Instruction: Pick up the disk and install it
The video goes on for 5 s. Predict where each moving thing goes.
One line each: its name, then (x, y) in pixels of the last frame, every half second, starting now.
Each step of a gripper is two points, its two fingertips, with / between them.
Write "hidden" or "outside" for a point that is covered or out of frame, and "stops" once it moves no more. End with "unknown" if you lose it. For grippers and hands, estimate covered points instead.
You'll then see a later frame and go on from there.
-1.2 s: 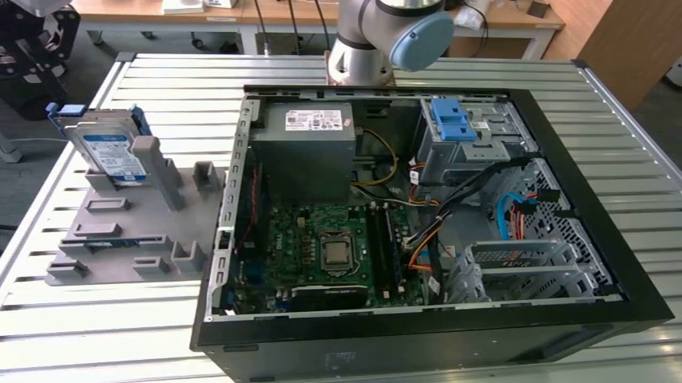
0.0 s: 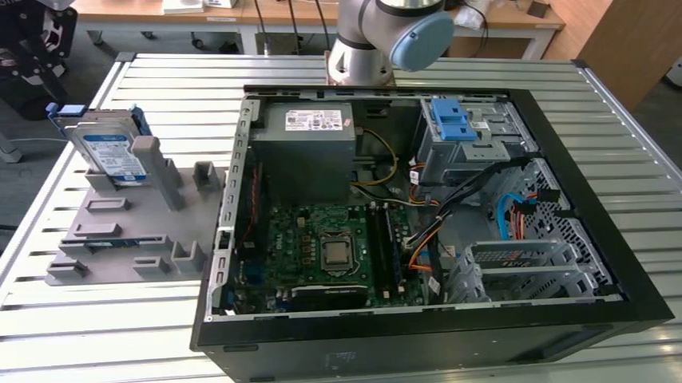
gripper: (60, 97)/(60, 97) (60, 97)/(60, 98) (60, 98)/(60, 98) (60, 99)/(59, 99) (60, 100)/(59, 100) (59, 100)/(59, 100) (59, 100)/(58, 101) (58, 101)/(58, 101) (58, 100)/(58, 101) (61, 97)/(56, 105) (66, 93)/(52, 112)

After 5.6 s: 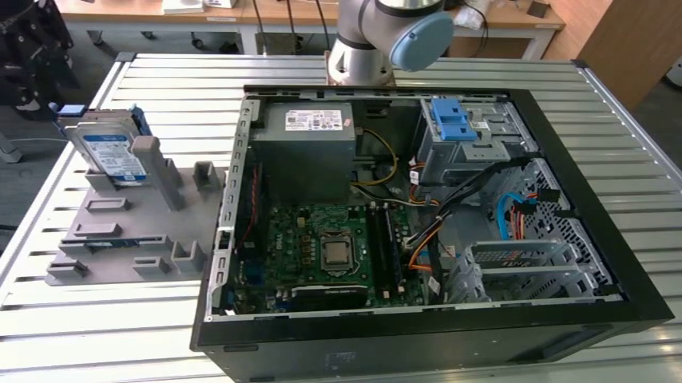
gripper: (72, 91)/(49, 122) (74, 94)/(52, 124) (76, 95)/(55, 125) (79, 97)/(58, 126) (81, 101)/(60, 131) (82, 104)/(62, 134) (82, 110)/(65, 136) (85, 115)/(68, 140) (86, 117)/(70, 142) stops

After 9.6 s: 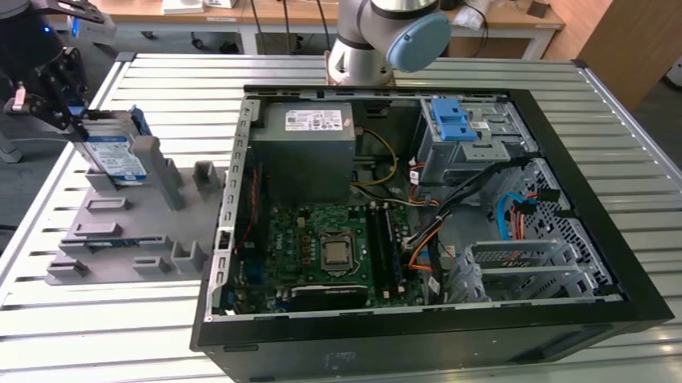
hard disk in blue caddy: (114, 149) (114, 148) (113, 146) (112, 145) (112, 143) (111, 143) (110, 142) (109, 140) (108, 138) (106, 135) (105, 133)
gripper: (87, 128)/(80, 142) (87, 128)/(79, 141) (85, 125)/(78, 139) (84, 123)/(76, 137) (84, 123)/(76, 137) (84, 123)/(76, 136) (83, 122)/(75, 135) (81, 119)/(73, 133) (79, 117)/(72, 130) (78, 114)/(70, 128) (76, 112)/(68, 125)

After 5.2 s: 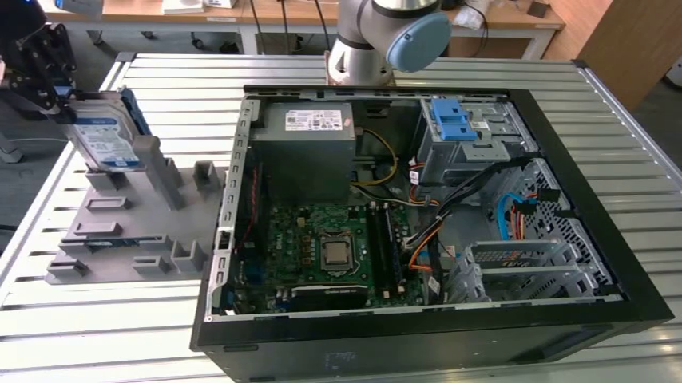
hard disk in blue caddy: (104, 132) (103, 129) (101, 126) (99, 123) (97, 120) (96, 117) (94, 115) (93, 112) (91, 109) (89, 106) (87, 102)
gripper: (76, 111)/(67, 124) (73, 108)/(65, 121) (71, 105)/(63, 118) (69, 101)/(60, 115) (67, 98)/(58, 112) (65, 96)/(56, 109) (63, 92)/(54, 106) (61, 90)/(52, 103) (59, 86)/(50, 100) (57, 83)/(48, 96) (55, 79)/(45, 93)

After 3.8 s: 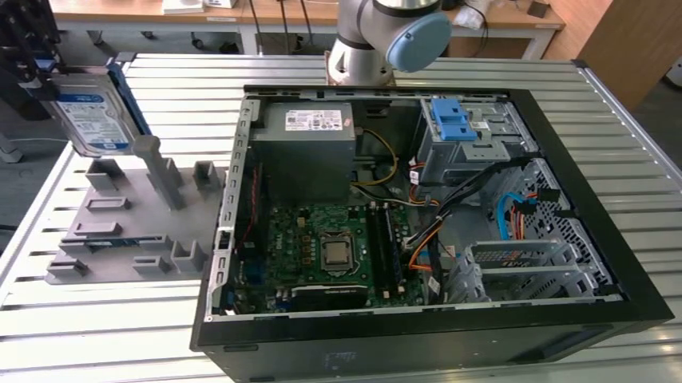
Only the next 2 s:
hard disk in blue caddy: (92, 111) (90, 107) (88, 103) (86, 100) (84, 97)
gripper: (60, 88)/(51, 101) (58, 84)/(48, 98) (56, 81)/(46, 94) (53, 77)/(43, 90) (50, 72)/(40, 85)

